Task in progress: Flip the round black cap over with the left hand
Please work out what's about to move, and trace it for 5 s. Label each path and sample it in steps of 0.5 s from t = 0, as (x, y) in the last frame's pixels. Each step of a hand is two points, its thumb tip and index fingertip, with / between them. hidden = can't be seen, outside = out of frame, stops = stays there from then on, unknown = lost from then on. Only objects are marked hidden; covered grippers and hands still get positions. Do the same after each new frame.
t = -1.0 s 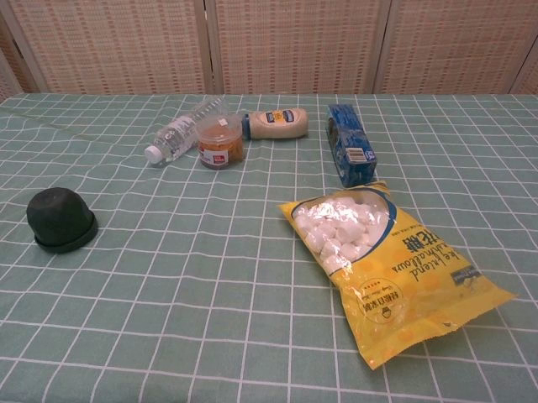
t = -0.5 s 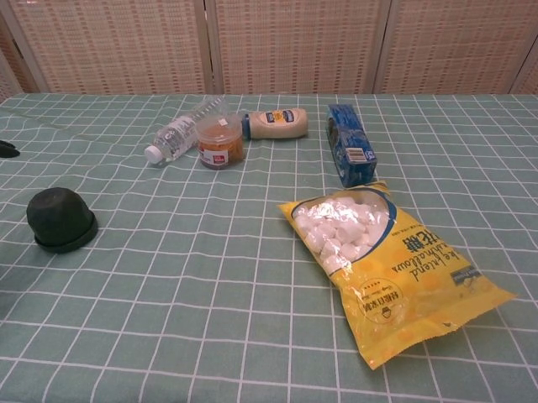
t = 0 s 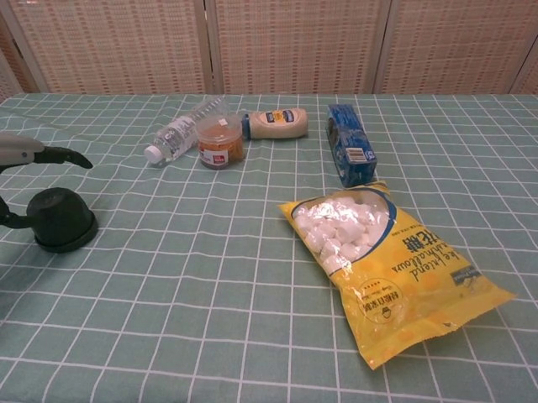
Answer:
round black dome cap: (61, 217) (61, 217) (61, 217) (53, 219) (44, 221) (48, 200) (57, 103) (45, 54) (34, 165) hidden (9, 175)
round black base tray: (66, 231) (66, 231) (66, 231) (58, 233) (50, 236) (60, 214) (90, 107) (78, 50) (52, 176) hidden (17, 184)
left robot hand: (34, 222)/(92, 166) (41, 234)/(112, 189) (38, 242)/(103, 202) (32, 244)/(88, 212) (24, 244)/(77, 214) (35, 222)/(84, 188) (69, 105)/(82, 77) (42, 40)/(54, 23) (32, 180)/(70, 149) outside (7, 191)/(36, 159)

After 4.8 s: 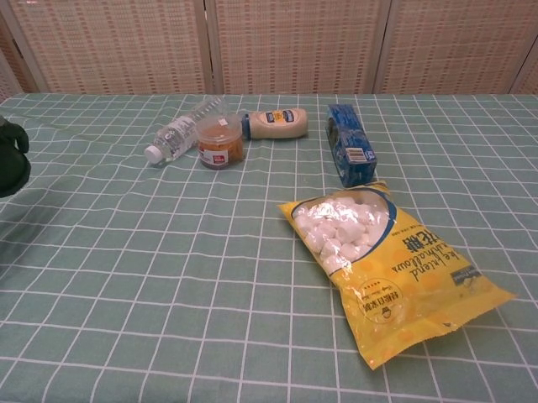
round black dome cap: (0, 169) (27, 186) (39, 205) (39, 211) (40, 210) (40, 209) (40, 209) (40, 207) (43, 201) (8, 169) (0, 192)
round black base tray: (6, 176) (38, 198) (50, 219) (49, 223) (49, 222) stops
left robot hand: (0, 184)/(25, 152) (21, 205)/(59, 172) (29, 229)/(74, 195) (28, 237)/(82, 186) (27, 235)/(86, 181) (23, 227)/(88, 173) (19, 223)/(74, 173) (19, 219)/(62, 186) (19, 211)/(63, 177) (0, 177)/(23, 143) (0, 197)/(11, 154)

